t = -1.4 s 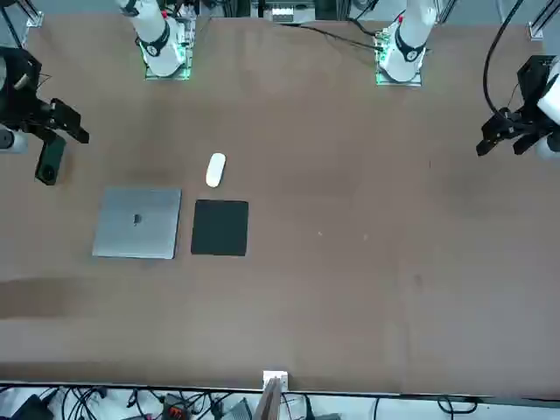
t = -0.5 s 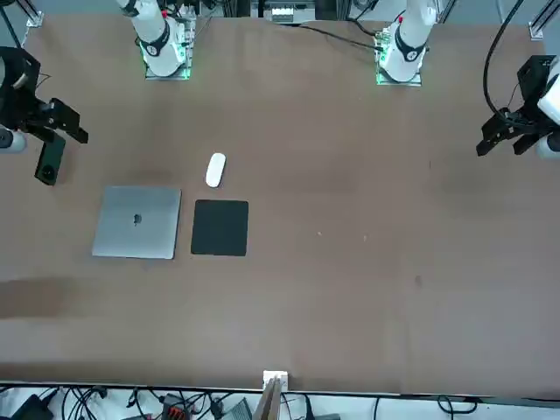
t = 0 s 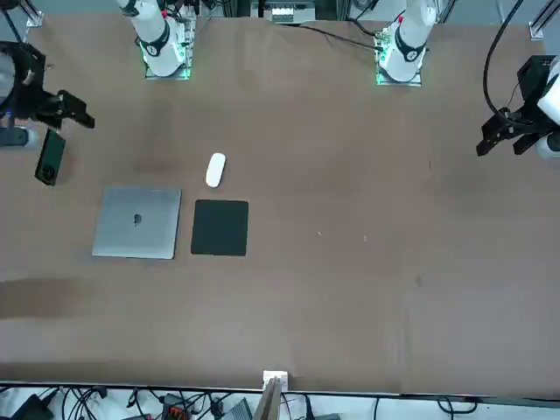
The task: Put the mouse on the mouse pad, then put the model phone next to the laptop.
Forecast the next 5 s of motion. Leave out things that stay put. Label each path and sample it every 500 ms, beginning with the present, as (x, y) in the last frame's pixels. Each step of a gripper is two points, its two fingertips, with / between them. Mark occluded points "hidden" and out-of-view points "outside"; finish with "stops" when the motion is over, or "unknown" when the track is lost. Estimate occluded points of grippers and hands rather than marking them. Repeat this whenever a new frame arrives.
white computer mouse: (215, 170) (215, 170) (215, 170) (215, 170) (215, 170) (215, 170) (215, 170) (215, 170) (215, 170) (216, 170) (212, 181)
left gripper: (93, 125)/(59, 125) (140, 142)/(114, 142) (187, 159)/(169, 158) (214, 167)/(198, 166) (220, 165)/(201, 165) (224, 168)/(203, 167) (226, 171)/(205, 168) (227, 173)/(206, 170) (226, 174)/(207, 170) (226, 175)/(208, 171) (223, 182)/(204, 179)

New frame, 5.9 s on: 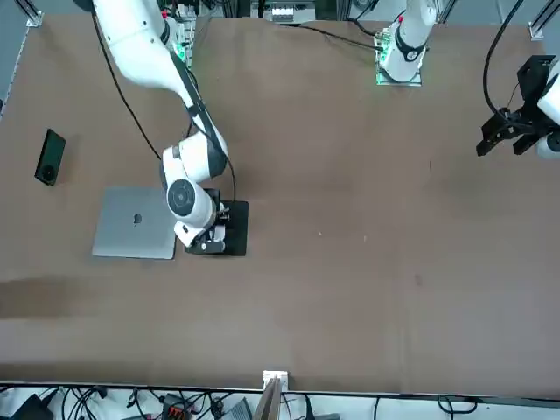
left gripper: (227, 218)/(210, 218) (230, 224)/(211, 224) (229, 225)/(209, 225) (192, 216)/(175, 217) (122, 198)/(111, 202) (68, 180)/(61, 186) (61, 164)/(54, 168) (53, 149)/(46, 150) (58, 148)/(52, 151) stops

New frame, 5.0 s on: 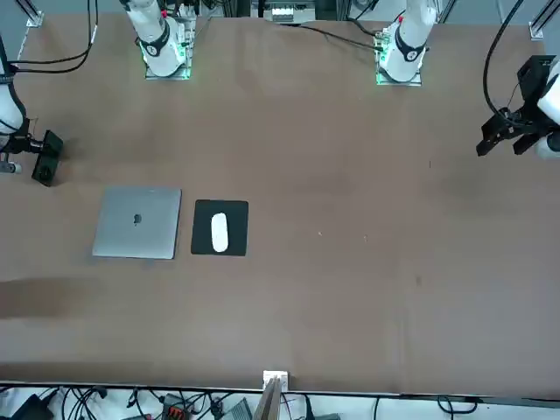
dark green model phone: (47, 158) (44, 162) (58, 192) (65, 198) (72, 204) (78, 206) (82, 206) stops
left gripper: (59, 150)/(55, 152) (53, 153)/(49, 156) (68, 185)/(65, 187) (75, 191)/(71, 193) (81, 197)/(78, 200) (86, 199)/(83, 201) (89, 199)/(87, 201) (87, 198)/(84, 201) (76, 193)/(69, 198) (64, 189)/(55, 195) (63, 188)/(49, 193)

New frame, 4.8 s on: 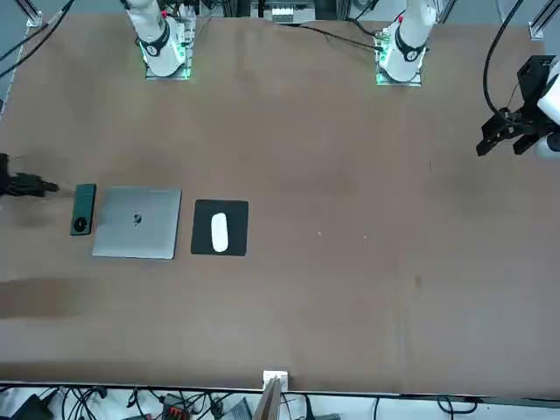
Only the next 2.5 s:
left gripper: (59, 187)/(47, 193) (68, 188)/(50, 193) (77, 189)/(53, 193) (84, 180)/(55, 182) (89, 160)/(57, 160) (92, 150)/(58, 149)

